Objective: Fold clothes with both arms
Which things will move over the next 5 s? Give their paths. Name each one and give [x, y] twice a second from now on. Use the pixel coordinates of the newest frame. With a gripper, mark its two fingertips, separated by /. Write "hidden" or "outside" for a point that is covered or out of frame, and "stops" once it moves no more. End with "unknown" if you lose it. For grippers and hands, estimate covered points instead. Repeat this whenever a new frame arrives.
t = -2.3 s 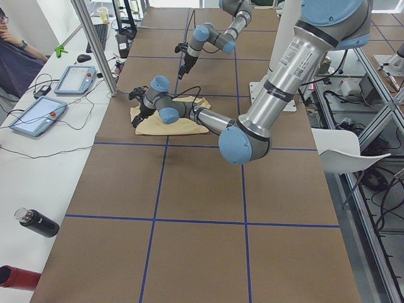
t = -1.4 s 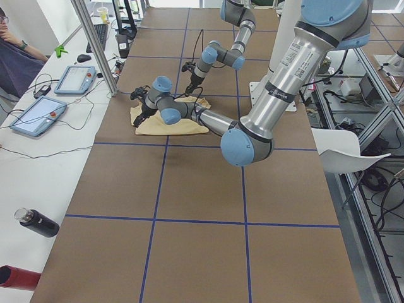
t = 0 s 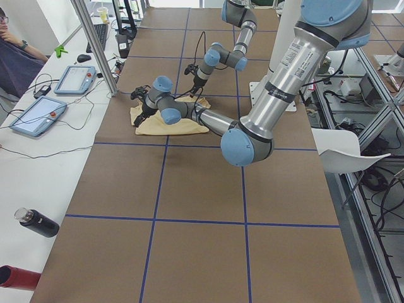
pale yellow shirt: [172, 117] [184, 106] [187, 103] stops
robot's right gripper: [191, 97]/[191, 97] [202, 86]/[202, 86] [207, 83]/[208, 81] [196, 81]/[200, 74] [190, 90]/[194, 82] [189, 94]/[190, 90] [189, 95]/[189, 92] [188, 93]/[188, 93] [192, 84]/[192, 84] [192, 82]/[193, 79] [194, 85]/[197, 77]

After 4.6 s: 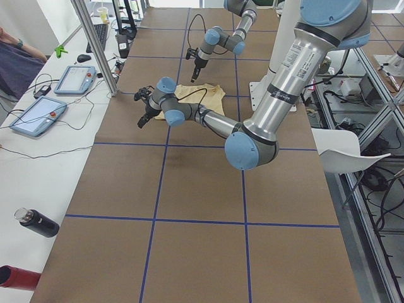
robot's left gripper: [140, 127]/[150, 118] [140, 127]/[150, 118] [141, 127]/[151, 118] [141, 127]/[151, 118] [142, 127]/[151, 118] [143, 126]/[153, 116] [171, 120]/[178, 108] [203, 117]/[206, 104] [216, 116]/[218, 104] [220, 116]/[221, 107] [221, 117]/[221, 109]
robot's right gripper: [192, 82]/[193, 78] [197, 86]/[201, 78] [211, 92]/[214, 83] [213, 92]/[215, 82] [212, 82]/[213, 71] [213, 75]/[214, 65] [211, 69]/[212, 62] [212, 63]/[213, 56] stops

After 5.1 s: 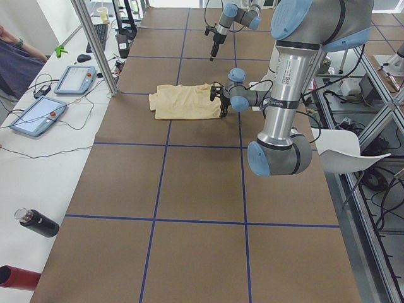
pale yellow shirt: [188, 102] [188, 102] [188, 102] [188, 102] [188, 102] [188, 102] [188, 102] [188, 102] [189, 102] [192, 96] [197, 92]
robot's left gripper: [221, 117]/[221, 109] [221, 118]/[221, 110] [221, 116]/[221, 114] [221, 114]/[221, 114] [221, 114]/[221, 113] [221, 113]/[221, 113] [221, 113]/[221, 113] [221, 113]/[221, 113] [221, 113]/[221, 112] [221, 110]/[221, 110] [230, 90]/[230, 90]
robot's right gripper: [211, 61]/[211, 55] [211, 61]/[211, 55] [211, 61]/[211, 55] [207, 68]/[209, 62] [200, 80]/[205, 75] [203, 86]/[208, 80] [206, 89]/[210, 83] [207, 90]/[210, 85] [208, 89]/[208, 88] [209, 84]/[209, 83] [219, 68]/[219, 68]

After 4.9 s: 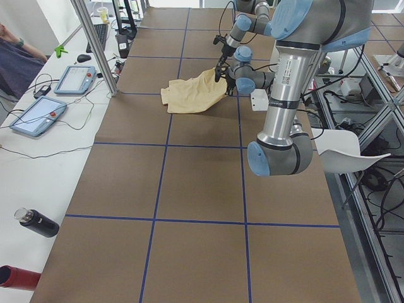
pale yellow shirt: [195, 92] [201, 92] [207, 92] [204, 93] [201, 94] stops
robot's left gripper: [226, 96]/[226, 96] [236, 82]/[236, 81] [220, 90]/[220, 89] [199, 94]/[199, 94] [191, 100]/[192, 98] [180, 104]/[186, 95] stops
robot's right gripper: [215, 72]/[216, 72] [225, 62]/[225, 62] [211, 68]/[211, 68] [197, 71]/[197, 70] [186, 75]/[188, 72] [185, 77]/[189, 70] [200, 86]/[203, 81] [203, 88]/[205, 84] [187, 86]/[189, 83] [165, 80]/[165, 79] [174, 81]/[177, 76]

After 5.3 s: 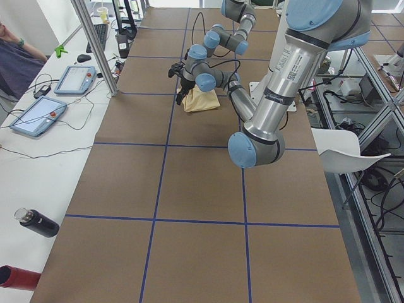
robot's left gripper: [179, 105]/[186, 95] [179, 104]/[186, 95] [179, 104]/[186, 95] [179, 104]/[186, 94] [182, 103]/[190, 93] [177, 110]/[188, 101] [162, 139]/[176, 129] [158, 176]/[170, 161] [167, 193]/[176, 174] [178, 204]/[185, 184] [186, 203]/[192, 182]
robot's right gripper: [190, 84]/[195, 75] [197, 87]/[201, 78] [184, 88]/[186, 83] [169, 79]/[171, 77] [168, 69]/[172, 62] [185, 36]/[186, 29] [204, 8]/[201, 2] [220, 4]/outside [219, 5]/outside stops

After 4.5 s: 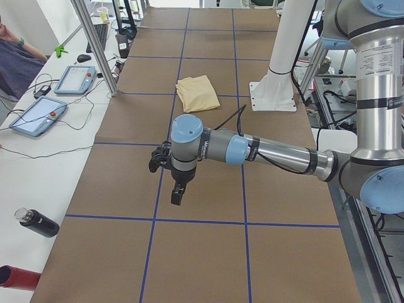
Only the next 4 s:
robot's left gripper: [177, 203]/[185, 183] [186, 203]/[192, 182] [190, 209]/[195, 187] [190, 214]/[195, 192] [189, 214]/[194, 192] [187, 212]/[192, 190] [188, 212]/[192, 190] [189, 213]/[194, 191] [190, 214]/[194, 193]

